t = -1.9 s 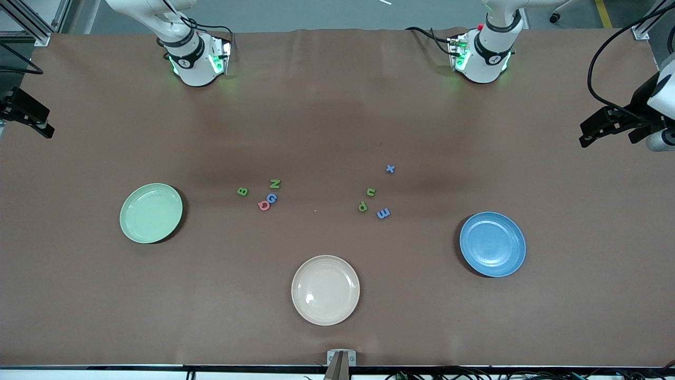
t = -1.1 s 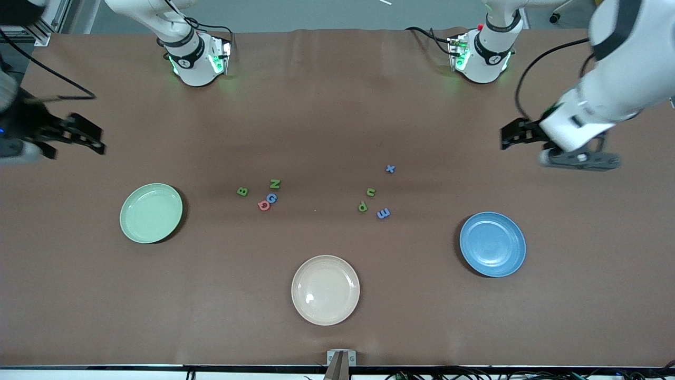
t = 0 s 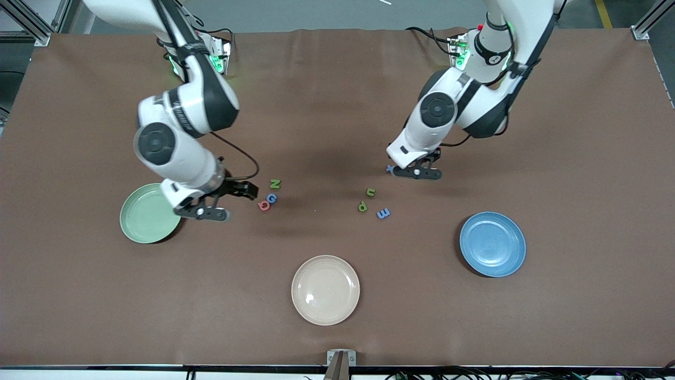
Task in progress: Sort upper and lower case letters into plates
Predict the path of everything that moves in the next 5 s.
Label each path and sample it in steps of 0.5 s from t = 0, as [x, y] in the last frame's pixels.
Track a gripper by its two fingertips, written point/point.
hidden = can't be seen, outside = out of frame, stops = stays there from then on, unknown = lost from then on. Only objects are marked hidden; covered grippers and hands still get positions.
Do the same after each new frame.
blue letter x: [390, 169] hidden hidden hidden hidden hidden hidden hidden hidden [504, 243] [504, 243]
robot's left gripper: [397, 160]/[418, 162] [384, 164]/[403, 166] [384, 163]/[401, 165] [386, 164]/[401, 166] [387, 166]/[399, 167] [405, 176]/[412, 176] [481, 202]/[489, 200] [515, 224]/[522, 221] [502, 240]/[517, 234] [439, 230]/[465, 220] [375, 208]/[397, 198]
robot's right gripper: [222, 193]/[253, 196] [243, 193]/[269, 201] [247, 199]/[271, 208] [254, 202]/[274, 209] [259, 204]/[271, 209] [259, 205]/[270, 210] [226, 201]/[239, 204] [162, 202]/[174, 202] [152, 203]/[164, 202] [154, 205]/[166, 203] [157, 207]/[169, 205]

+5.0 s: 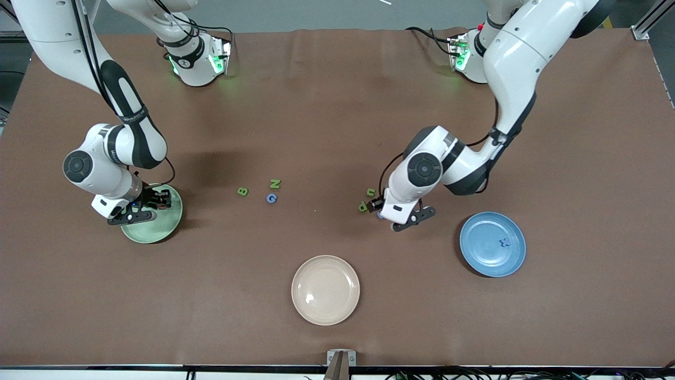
blue letter m: [383, 213] hidden hidden hidden hidden hidden hidden hidden hidden [483, 244] [483, 244]
robot's left gripper: [376, 208]/[398, 198] [376, 216]/[394, 205] [378, 220]/[393, 210] [382, 221]/[391, 215] [432, 243]/[442, 237] [481, 251]/[491, 245] [491, 250]/[500, 244] [482, 248]/[503, 235] [436, 230]/[458, 213] [384, 208]/[401, 188] [373, 198]/[383, 179]
robot's right gripper: [156, 207]/[168, 205] [148, 206]/[173, 202] [181, 186]/[208, 188] [218, 183]/[244, 189] [231, 188]/[252, 193] [233, 189]/[250, 193] [236, 191]/[249, 195] [239, 193]/[248, 195] [232, 191]/[242, 193] [177, 200]/[188, 201] [139, 218]/[150, 218]

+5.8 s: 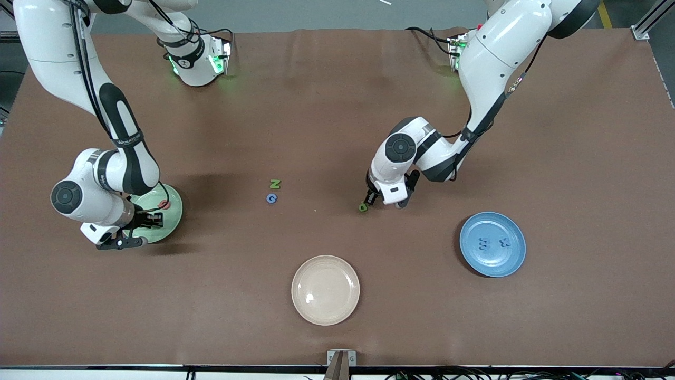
robot's left gripper: [369, 200]/[376, 185] [368, 196]/[372, 190] [397, 219]/[400, 213] [462, 242]/[466, 236] [498, 244]/[503, 238] [477, 245]/[494, 228] [413, 229]/[432, 211] [368, 211]/[385, 198] [357, 212]/[371, 201] stops
robot's right gripper: [150, 226]/[160, 225] [150, 224]/[168, 222] [157, 207]/[186, 205] [231, 191]/[260, 196] [252, 196]/[278, 202] [262, 197]/[279, 200] [267, 199]/[277, 201] [245, 200]/[255, 202] [172, 206]/[183, 205] [136, 203]/[146, 201] [132, 206]/[142, 203]

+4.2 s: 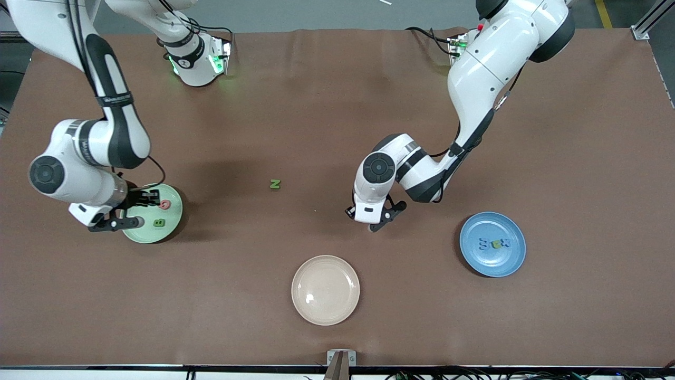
robot's left gripper: [356, 213]/[370, 203] [357, 213]/[369, 204] [359, 212]/[365, 207] [389, 234]/[395, 228] [452, 245]/[458, 239] [482, 235]/[488, 229] [490, 234]/[503, 222] [510, 235]/[533, 211] [545, 198]/[579, 178] [587, 152]/[634, 143] [583, 132]/[628, 127]
robot's right gripper: [147, 204]/[158, 202] [137, 204]/[147, 201] [134, 208]/[143, 205] [137, 209]/[149, 205] [135, 194]/[163, 188] [199, 188]/[227, 182] [244, 187]/[271, 185] [266, 185]/[290, 184] [274, 186]/[284, 186] [245, 186]/[256, 186] [155, 208]/[166, 205]

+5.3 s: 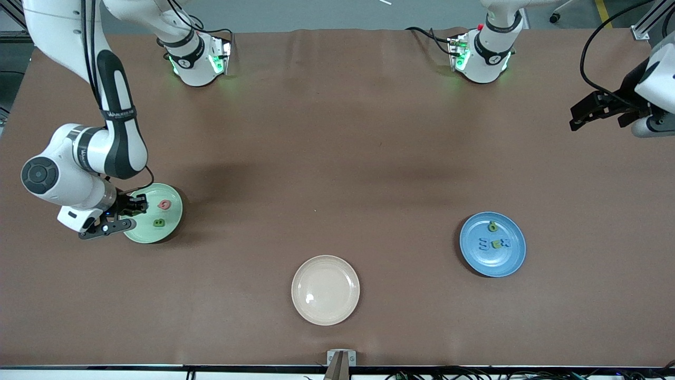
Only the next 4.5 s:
robot's left gripper: [572, 129]/[616, 125] [572, 125]/[616, 122] [573, 129]/[617, 125] [572, 135]/[616, 132] [581, 136]/[624, 131] [581, 136]/[624, 131] [581, 136]/[624, 131] [582, 136]/[625, 131] [585, 133]/[628, 127] [583, 130]/[626, 125]
robot's right gripper: [133, 214]/[144, 211] [136, 222]/[146, 219] [140, 225]/[150, 222] [139, 227]/[155, 222] [139, 213]/[167, 208] [107, 174]/[140, 170] [68, 145]/[108, 141] [60, 145]/[101, 141] [60, 145]/[102, 142] [54, 146]/[97, 143]

